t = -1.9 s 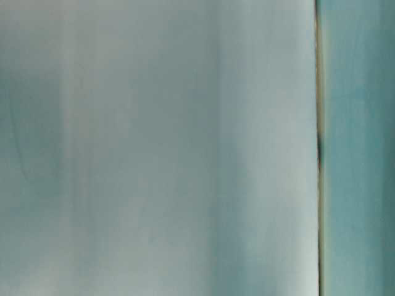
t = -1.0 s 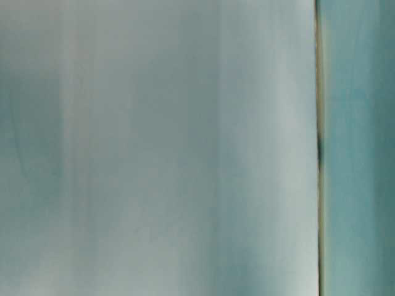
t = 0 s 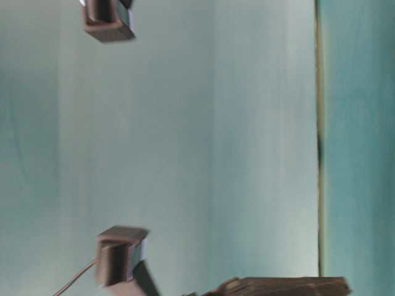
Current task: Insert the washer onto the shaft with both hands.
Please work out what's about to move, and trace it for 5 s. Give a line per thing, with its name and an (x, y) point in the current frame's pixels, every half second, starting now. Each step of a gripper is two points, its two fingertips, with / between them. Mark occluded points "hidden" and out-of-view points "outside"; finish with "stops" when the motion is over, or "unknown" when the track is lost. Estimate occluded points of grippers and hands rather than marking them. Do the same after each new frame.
left gripper: (349, 289)/(343, 284) (381, 280)/(376, 274) (390, 264)/(384, 257) (393, 266)/(383, 251) (394, 267)/(390, 248) (394, 268)/(394, 249) (394, 266)/(394, 250) (394, 263)/(394, 248) stops
right gripper: outside (375, 0)/(365, 0) (394, 0)/(386, 1) (394, 0)/(390, 6) (394, 0)/(394, 12) (394, 0)/(394, 17) (394, 0)/(394, 14) (394, 0)/(394, 7) stops

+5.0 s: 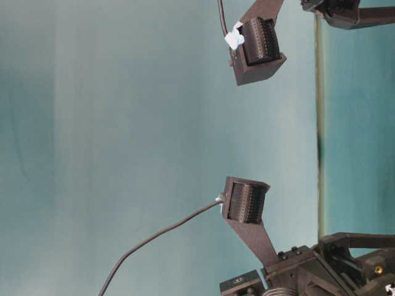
metal washer: hidden hidden hidden hidden hidden hidden hidden hidden (379, 212) (357, 207) (340, 200)
threaded metal shaft: hidden hidden hidden hidden hidden hidden hidden hidden (394, 41) (392, 47) (389, 56)
left gripper: (394, 261)/(394, 246) (394, 260)/(394, 247) (394, 254)/(394, 249) (394, 254)/(394, 250) (394, 254)/(394, 250) (394, 251)/(394, 247) (394, 245)/(394, 241) (392, 234)/(390, 231) (386, 217)/(379, 213) (362, 207)/(355, 205) (343, 199)/(338, 198)
right gripper: (394, 0)/(394, 6) (394, 0)/(394, 6) (394, 0)/(394, 1) (394, 0)/(394, 0) (394, 0)/(394, 0) (394, 0)/(394, 1) (394, 0)/(394, 4) (394, 2)/(394, 7) (394, 8)/(394, 11) (394, 17)/(394, 20) (394, 27)/(392, 30)

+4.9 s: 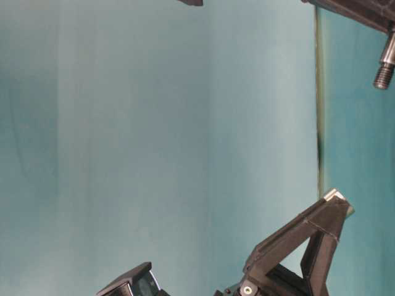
metal washer: (339, 202) (343, 191) (347, 179) (350, 163) (355, 148) (364, 138) (370, 132) (374, 119) (378, 107) (381, 102) (386, 94)
threaded metal shaft: (389, 54) (387, 62) (385, 70) (389, 78) (391, 85) (388, 87) (386, 90) (385, 91) (384, 92) (385, 93) (382, 98)
left gripper: (343, 202)/(337, 200) (347, 190)/(341, 189) (351, 177)/(345, 176) (354, 160)/(348, 161) (359, 144)/(353, 146) (368, 133)/(361, 136) (374, 127)/(368, 130) (378, 114)/(372, 118) (382, 101)/(375, 105) (386, 95)/(378, 101) (390, 87)/(383, 93)
right gripper: (394, 26)/(393, 28) (394, 33)/(392, 36) (394, 41)/(392, 44) (394, 48)/(394, 52) (394, 55)/(394, 58) (394, 58)/(394, 61) (394, 60)/(393, 64) (394, 60)/(393, 64) (394, 60)/(393, 64) (394, 62)/(392, 65) (394, 68)/(391, 71)

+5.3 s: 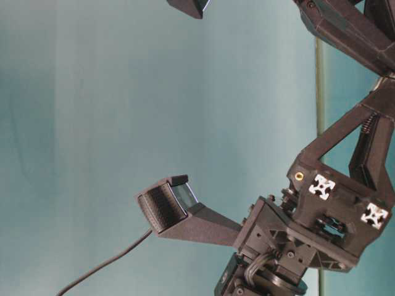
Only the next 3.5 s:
threaded metal shaft: (379, 101) (379, 101) hidden hidden hidden (390, 104) stops
left gripper: (393, 81)/(386, 88) (394, 80)/(386, 86) (394, 79)/(391, 85) (394, 68)/(393, 85) (394, 70)/(393, 86) (384, 141)/(370, 142) (366, 182)/(348, 180) (364, 183)/(346, 180)

